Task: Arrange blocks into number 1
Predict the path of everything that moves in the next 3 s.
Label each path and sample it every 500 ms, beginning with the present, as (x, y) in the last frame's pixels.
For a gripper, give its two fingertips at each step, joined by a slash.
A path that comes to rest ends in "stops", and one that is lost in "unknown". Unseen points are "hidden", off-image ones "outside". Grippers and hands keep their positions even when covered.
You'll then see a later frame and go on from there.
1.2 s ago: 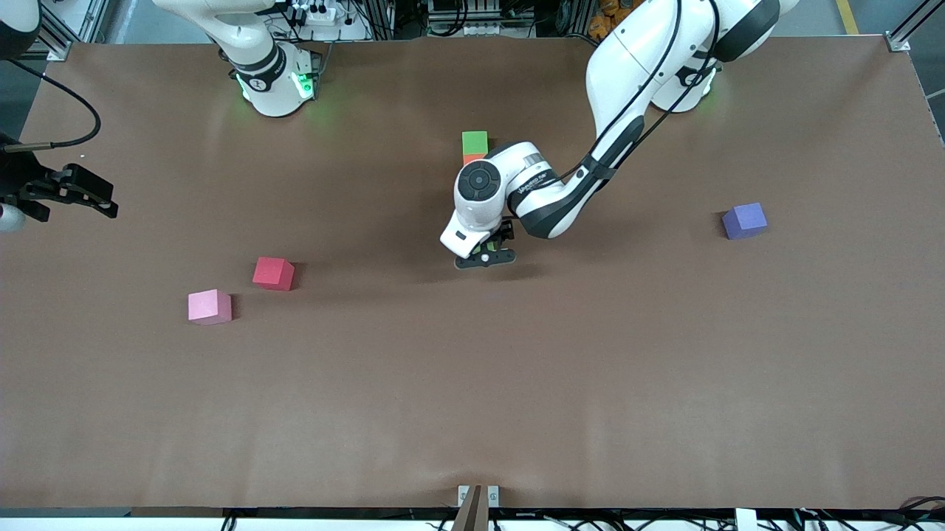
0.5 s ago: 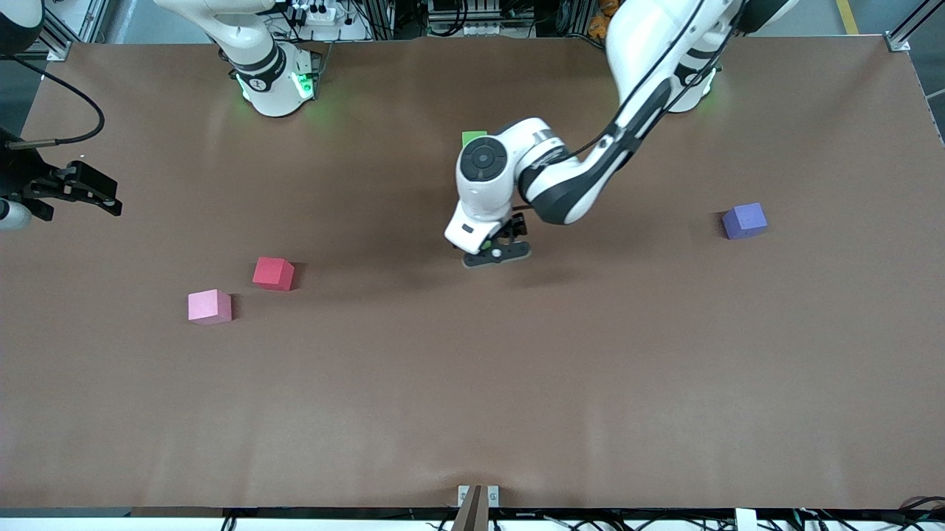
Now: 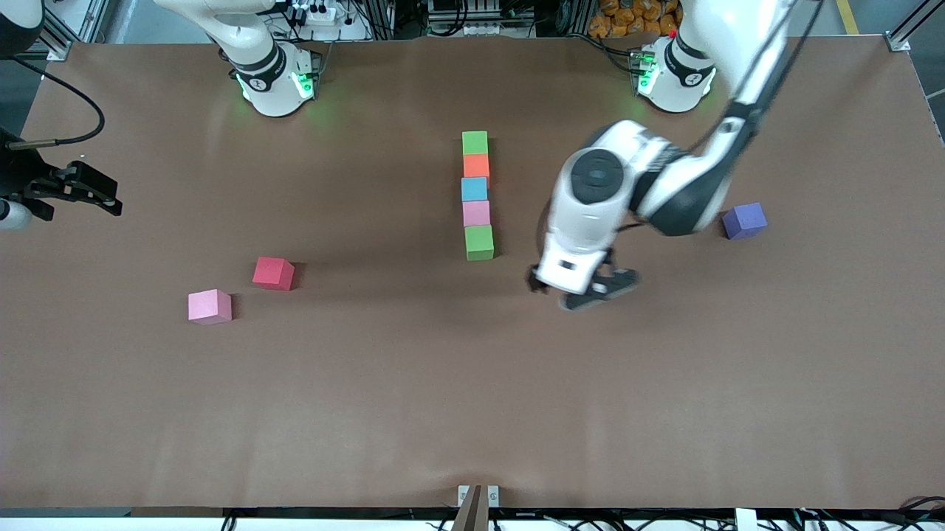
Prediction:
robot's left gripper: (544, 289)/(586, 272) (638, 284)/(686, 266) (698, 228)/(754, 219) (793, 186)/(856, 181) (799, 165)/(864, 163) (787, 156)/(853, 156) (781, 155)/(846, 155)

